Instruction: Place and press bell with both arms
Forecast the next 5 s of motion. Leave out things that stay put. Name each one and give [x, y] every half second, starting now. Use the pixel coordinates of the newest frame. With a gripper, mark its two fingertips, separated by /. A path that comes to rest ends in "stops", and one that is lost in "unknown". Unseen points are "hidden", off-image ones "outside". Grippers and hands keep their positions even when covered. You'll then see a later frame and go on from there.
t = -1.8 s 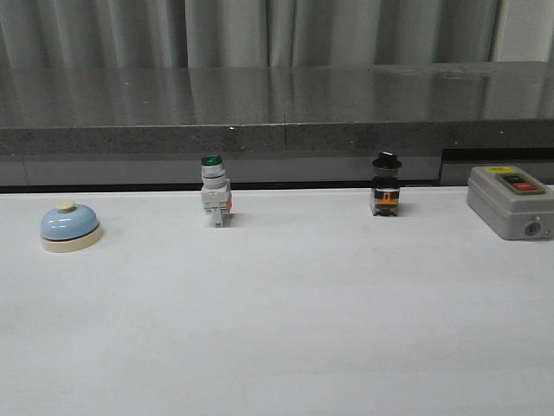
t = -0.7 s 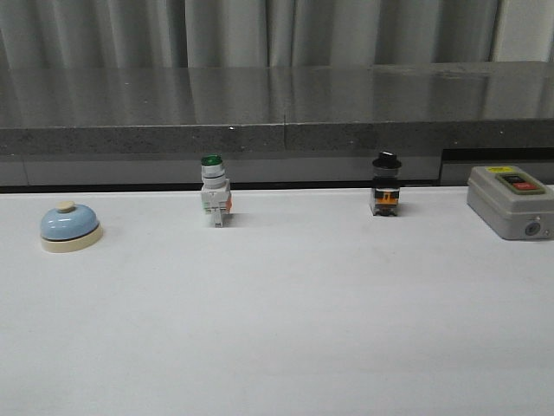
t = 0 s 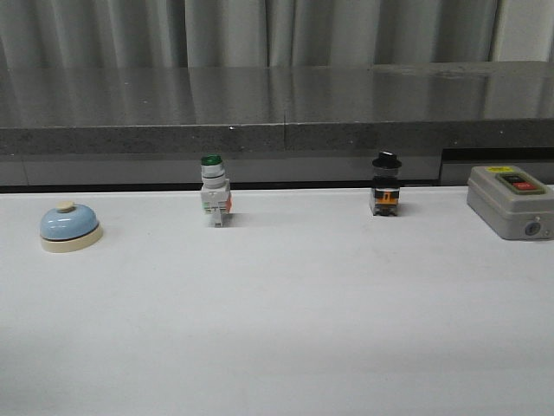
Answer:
blue bell with cream base: [71, 228] [71, 228] [71, 228] [71, 226] [69, 216] [67, 207] [144, 199] [261, 215] [284, 266] [281, 278] [281, 278]
robot's left gripper: outside outside [9, 112]/[70, 108] [45, 193]/[100, 193] [51, 235]/[104, 235] [58, 233]/[96, 234] [104, 165]/[143, 168] [253, 219]/[295, 232] [272, 284]/[313, 303] [265, 282]/[326, 309] [266, 194]/[334, 211]

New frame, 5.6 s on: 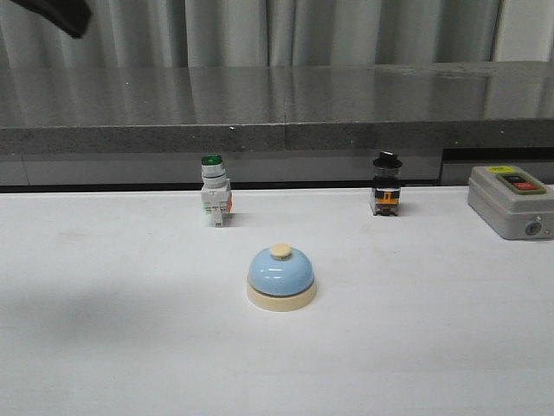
robot's left gripper: [0, 37]/[73, 30] outside outside outside outside outside outside stops

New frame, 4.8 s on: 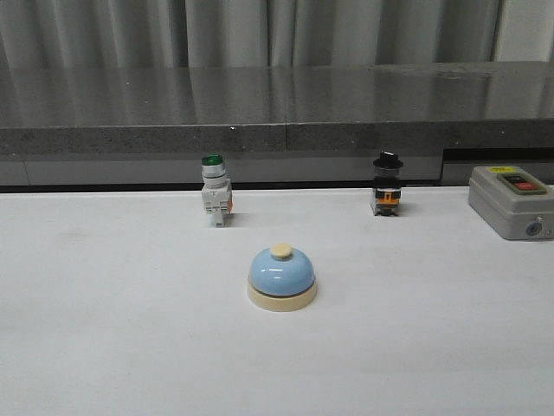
robot's right gripper: outside outside [355, 172]/[355, 172] [280, 222]/[280, 222] [279, 256]/[279, 256] [286, 192]/[286, 192] [455, 28]/[455, 28] outside outside outside outside

